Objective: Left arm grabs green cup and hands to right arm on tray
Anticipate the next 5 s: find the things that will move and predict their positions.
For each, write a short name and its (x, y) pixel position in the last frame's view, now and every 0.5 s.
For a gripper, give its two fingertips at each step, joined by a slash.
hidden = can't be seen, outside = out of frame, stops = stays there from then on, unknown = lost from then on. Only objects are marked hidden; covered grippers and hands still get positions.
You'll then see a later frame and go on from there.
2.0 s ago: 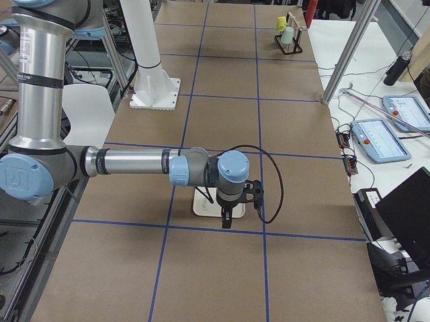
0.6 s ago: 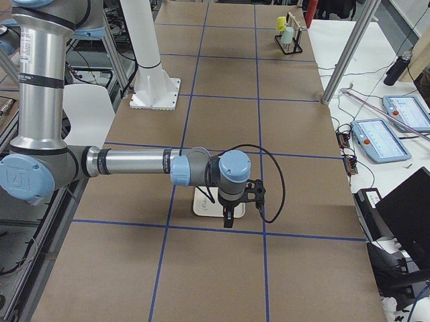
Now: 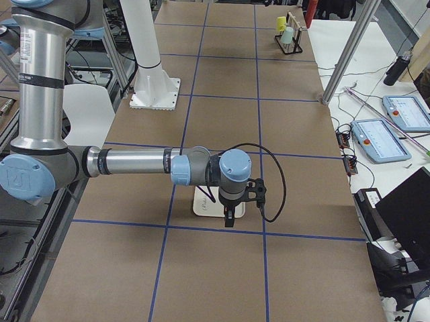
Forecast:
pale green cup: (288, 36) (288, 36) (288, 36) (288, 36) (288, 36) (288, 36) (288, 36) (288, 36) (288, 36) (288, 32) (290, 22)
robot's left gripper: (265, 2)/(266, 8) (268, 15)/(272, 21) (271, 24)/(276, 31) (279, 29)/(285, 36) (280, 30)/(285, 37) (280, 32)/(286, 38) (281, 31)/(287, 38) (282, 30)/(288, 37) (284, 30)/(288, 36) (286, 29)/(290, 33) (289, 20)/(293, 24)

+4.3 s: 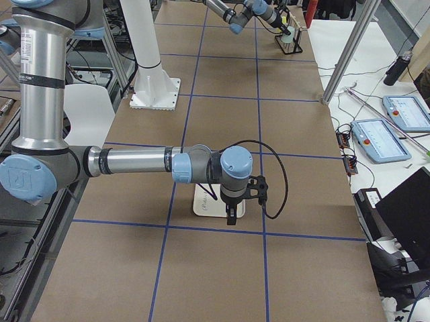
pale green cup: (288, 36) (289, 25) (291, 15) (291, 12) (287, 19) (275, 30) (264, 42) (257, 41) (250, 39) (243, 40) (233, 45)
robot's left gripper: (285, 31)/(289, 35) (289, 23)/(293, 28) (288, 9)/(292, 13) (288, 6)/(293, 8) (282, 19)/(288, 17) (268, 36)/(274, 32) (258, 42)/(266, 35) (254, 37)/(262, 28) (246, 34)/(254, 25) (237, 41)/(245, 33) (227, 47)/(236, 40)
robot's right gripper: (230, 196)/(231, 220) (230, 196)/(231, 219) (232, 193)/(233, 216) (240, 183)/(243, 206) (261, 173)/(263, 196) (270, 142)/(271, 163) (267, 103)/(266, 124) (259, 69)/(257, 90) (248, 50)/(245, 70) (242, 42)/(240, 61) (243, 39)/(240, 58)

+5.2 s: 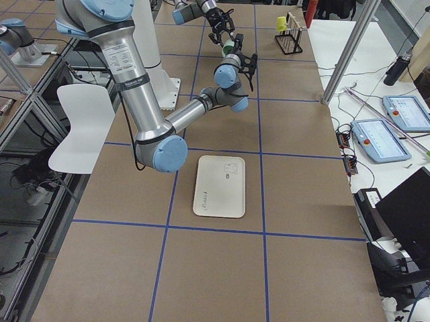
robot's right gripper: (241, 39)/(238, 57) (238, 37)/(235, 56) (237, 38)/(234, 56) (235, 39)/(232, 55) (234, 39)/(231, 54) (233, 42)/(231, 53) (233, 45)/(231, 53) (232, 45)/(231, 52) (232, 44)/(231, 50) stops

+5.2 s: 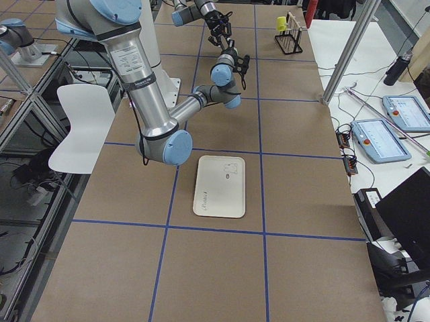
pale green cup: (229, 51) (234, 53) (241, 60) (255, 80) (269, 100) (271, 119) (253, 139) (234, 159) (224, 171) (220, 174) (220, 174)
robot's left gripper: (225, 51)/(230, 47) (220, 52)/(233, 41) (220, 51)/(233, 41) (222, 51)/(233, 41) (226, 50)/(234, 41) (236, 46)/(240, 43) (242, 34)/(245, 37) stops
robot's right gripper: (232, 47)/(232, 49) (232, 49)/(232, 50) (241, 54)/(241, 54) (264, 68)/(264, 69) (277, 89)/(278, 90) (269, 117)/(269, 118) (246, 144)/(247, 144) (228, 158)/(228, 159) (218, 163)/(219, 164) (218, 166)/(219, 168) (222, 157)/(228, 168)

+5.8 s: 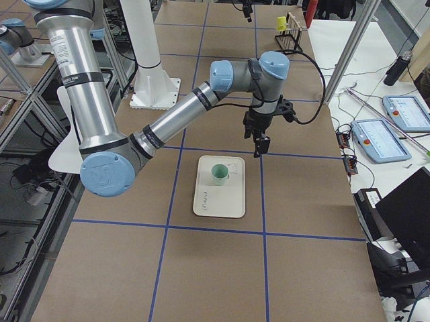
robot's left gripper: (251, 14)/(250, 22) outside/(245, 3) outside outside outside outside outside stops
robot's right gripper: (247, 139)/(256, 157) (254, 160)/(263, 180) (239, 182)/(245, 203) (232, 187)/(236, 210) (230, 189)/(233, 212) (226, 195)/(229, 219) stops

